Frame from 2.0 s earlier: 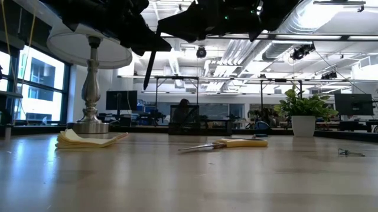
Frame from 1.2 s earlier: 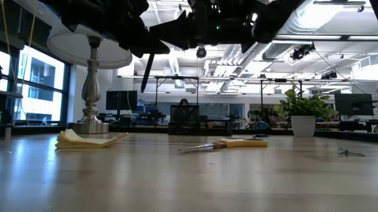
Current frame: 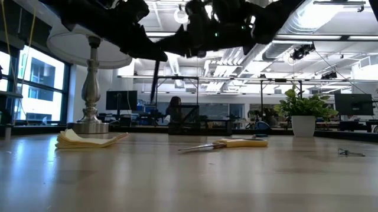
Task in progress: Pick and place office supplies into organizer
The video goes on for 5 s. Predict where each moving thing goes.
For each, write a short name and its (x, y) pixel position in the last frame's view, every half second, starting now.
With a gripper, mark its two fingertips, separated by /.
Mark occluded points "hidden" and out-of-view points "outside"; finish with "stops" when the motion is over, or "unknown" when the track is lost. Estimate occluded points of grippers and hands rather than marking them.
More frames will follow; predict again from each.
black pen: (156, 73) (163, 78) (182, 67) (189, 78) (193, 93) (196, 107) (196, 113) stops
robot's left gripper: (167, 59)/(167, 57) (151, 49)/(152, 47) (147, 52)/(146, 50) (148, 50)/(148, 48) (148, 50)/(147, 48) (148, 51)/(147, 48) (147, 51)/(147, 49) (148, 50)/(148, 47) (149, 59)/(147, 55) (154, 55)/(153, 51) (153, 56)/(152, 52)
robot's right gripper: (153, 49)/(153, 50) (158, 52)/(158, 53) (180, 49)/(180, 49) (189, 68)/(190, 69) (191, 81)/(192, 81) (192, 86)/(194, 87) (191, 70)/(194, 71) (201, 68)/(203, 70) (206, 82)/(209, 82) (236, 81)/(240, 82) (248, 106)/(253, 108)

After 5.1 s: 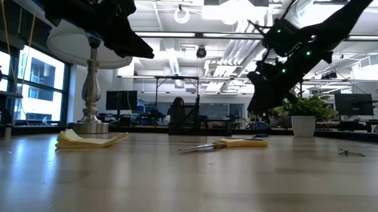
orange pencil: (251, 138) (251, 138) (255, 138) (266, 139) (257, 139) stops
robot's left gripper: (153, 57)/(152, 53) (152, 59)/(151, 55) (141, 75)/(138, 71) (143, 73)/(140, 68) (142, 74)/(140, 69) (143, 73)/(140, 68) (143, 73)/(140, 68) (144, 71)/(142, 66) (146, 59)/(142, 51) (143, 52)/(137, 43) (143, 51)/(137, 43)
robot's right gripper: (247, 111)/(253, 113) (249, 136)/(255, 137) (256, 140)/(262, 140) (260, 141)/(260, 141) (244, 104)/(244, 104) (246, 120)/(248, 119) (255, 127)/(260, 126) (269, 128)/(273, 127) (270, 128)/(276, 125) (269, 128)/(275, 127) (274, 135)/(279, 134)

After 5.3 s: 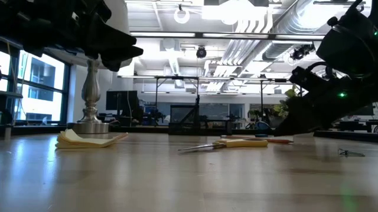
orange pencil: (257, 139) (257, 139) (257, 138) (260, 132) (243, 89) (214, 19) hidden hidden hidden hidden (167, 4)
robot's left gripper: (143, 52)/(137, 43) (143, 52)/(137, 43) (142, 52)/(136, 43) (142, 52)/(136, 43) (143, 52)/(137, 43) (144, 16)/(136, 4) outside outside outside outside outside
robot's right gripper: (273, 134)/(278, 133) (271, 144)/(277, 142) (269, 148)/(273, 146) (272, 146)/(272, 146) (261, 87)/(261, 87) (228, 24)/(228, 24) outside outside (178, 8)/(179, 8) (178, 12)/(178, 12) (177, 14)/(178, 15)

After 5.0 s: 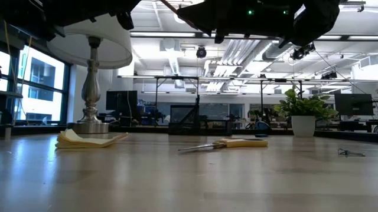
orange pencil: (167, 4) (168, 14) (158, 28) (155, 26) (154, 26) (148, 27) (148, 32) (147, 35) (146, 39) stops
robot's left gripper: outside outside (148, 4)/(148, 4) outside outside outside (147, 1)/(147, 1) (146, 2)/(146, 2) stops
robot's right gripper: (177, 14)/(178, 15) (175, 22)/(176, 24) (175, 25)/(177, 30) (176, 35)/(176, 35) (148, 53)/(148, 53) (138, 52)/(138, 52) (141, 54)/(141, 54) (160, 20)/(161, 20) (145, 16)/(148, 22) (138, 27)/(141, 32) (140, 28)/(140, 29)

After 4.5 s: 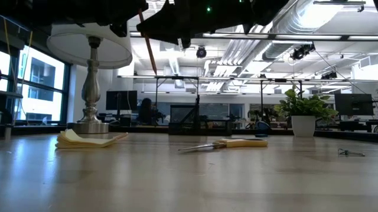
orange pencil: (147, 39) (147, 39) (148, 39) (168, 44) (178, 64) (177, 85) (177, 106) (178, 110) stops
robot's left gripper: (147, 4)/(147, 4) (147, 5)/(147, 5) (150, 14)/(149, 9) (135, 8)/outside (132, 18)/(127, 8) (132, 21)/(126, 12) (132, 22)/(126, 12) (132, 24)/(126, 15) (132, 25)/(126, 15) (131, 37)/(128, 29) (131, 40)/(129, 32)
robot's right gripper: (138, 27)/(141, 32) (140, 28)/(140, 29) (144, 30)/(144, 30) (164, 42)/(164, 42) (179, 66)/(179, 66) (171, 93)/(171, 93) (173, 103)/(175, 103) (171, 91)/(174, 92) (170, 74)/(173, 76) (188, 102)/(189, 102) (231, 108)/(233, 108)

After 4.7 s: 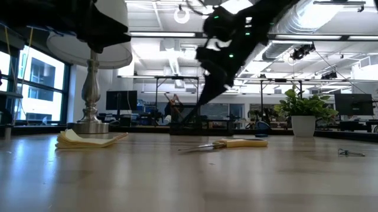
robot's right gripper: (200, 104)/(201, 104) (241, 115)/(243, 115) (257, 101)/(259, 103) (297, 97)/(298, 101) (274, 69)/(273, 73) (249, 58)/(250, 60) (305, 82)/(305, 83) (351, 142)/(349, 135) (348, 146)/(351, 143) (340, 145)/(343, 143) (339, 148)/(342, 145)

